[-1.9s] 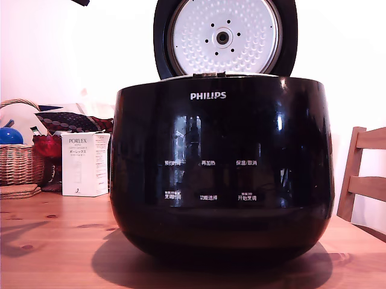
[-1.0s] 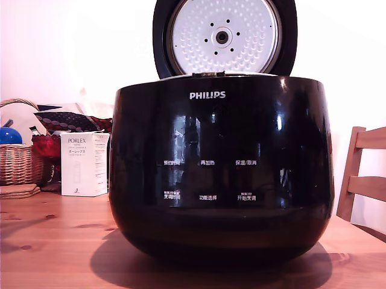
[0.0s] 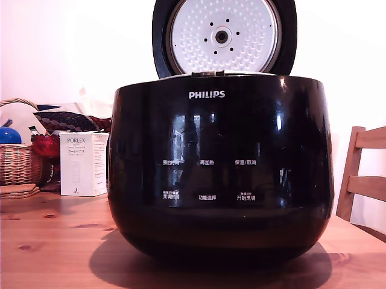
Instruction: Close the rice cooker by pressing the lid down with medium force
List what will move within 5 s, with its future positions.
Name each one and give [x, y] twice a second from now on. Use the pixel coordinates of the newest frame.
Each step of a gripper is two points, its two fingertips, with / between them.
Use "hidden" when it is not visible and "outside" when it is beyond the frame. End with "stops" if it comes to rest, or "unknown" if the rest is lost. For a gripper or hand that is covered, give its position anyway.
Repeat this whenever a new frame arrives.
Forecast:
black robot gripper: outside [194, 6]/[193, 4] [202, 9]/[201, 6] [208, 20]/[207, 17] [210, 27]/[209, 24] [213, 28]/[212, 25] [215, 29]/[214, 26] [218, 29]/[217, 26] [220, 26]/[219, 23] [220, 17]/[219, 14] [217, 13]/[215, 10]

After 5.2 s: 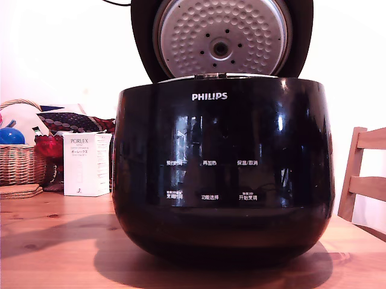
black rice cooker lid: [222, 37] [221, 40] [221, 42] [221, 46] [221, 51] [222, 61] [222, 62] [222, 63] [222, 65] stops
black robot gripper: [215, 13]/[213, 10] [200, 13]/[198, 10] [188, 13]/[187, 10] [176, 30]/[174, 25] [171, 33]/[169, 28] [181, 44]/[182, 39] [184, 42]/[186, 38] [187, 42]/[189, 38] [192, 45]/[194, 40] [197, 46]/[198, 41] [150, 15]/[151, 10]

